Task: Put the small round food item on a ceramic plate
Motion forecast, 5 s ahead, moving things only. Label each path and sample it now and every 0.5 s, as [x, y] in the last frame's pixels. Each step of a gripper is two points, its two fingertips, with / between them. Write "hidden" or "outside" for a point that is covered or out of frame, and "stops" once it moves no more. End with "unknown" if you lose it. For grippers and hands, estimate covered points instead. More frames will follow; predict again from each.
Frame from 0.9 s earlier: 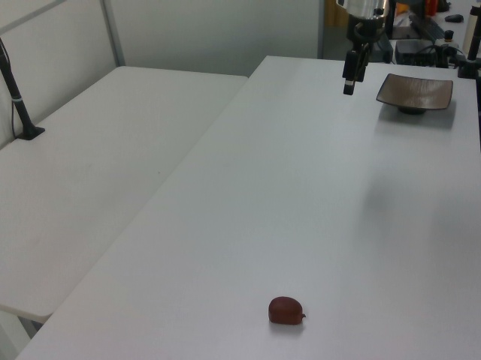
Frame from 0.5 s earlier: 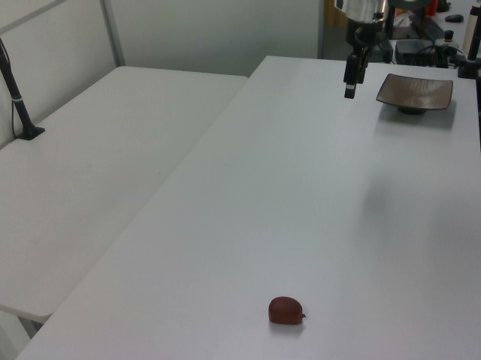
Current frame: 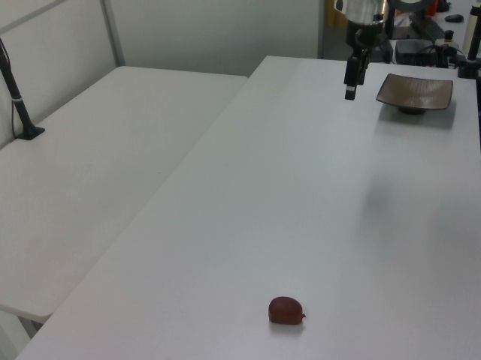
small round reddish-brown food item: [286, 310] [286, 310] [286, 310] [286, 310] [286, 310] [286, 310] [286, 310] [286, 312] [294, 283] [335, 189] [372, 106]
gripper: [359, 88]/[351, 102] [359, 88]/[351, 102] [357, 88]/[349, 103] [328, 121]/[322, 139] [309, 196]/[307, 221] [300, 269]/[297, 304] [285, 291]/[281, 327] [286, 320]/[285, 333] [287, 302]/[287, 306] [335, 196]/[336, 200] [372, 110]/[373, 112]

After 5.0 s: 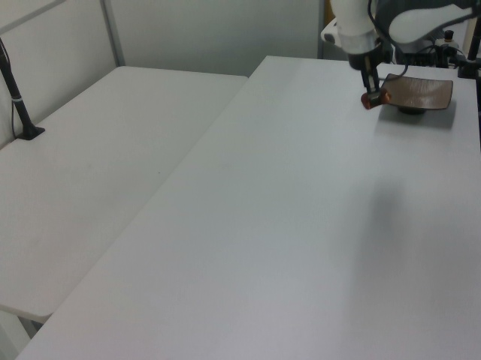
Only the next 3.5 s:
small round reddish-brown food item: [375, 99] [395, 72] [411, 80] [416, 100] stops
gripper: [375, 104]/[375, 107] [395, 74]/[395, 77] [408, 78]/[409, 82] [406, 72]/[408, 91] [391, 72]/[389, 89] [369, 84]/[363, 98] [350, 95]/[340, 110] [353, 84]/[340, 99]

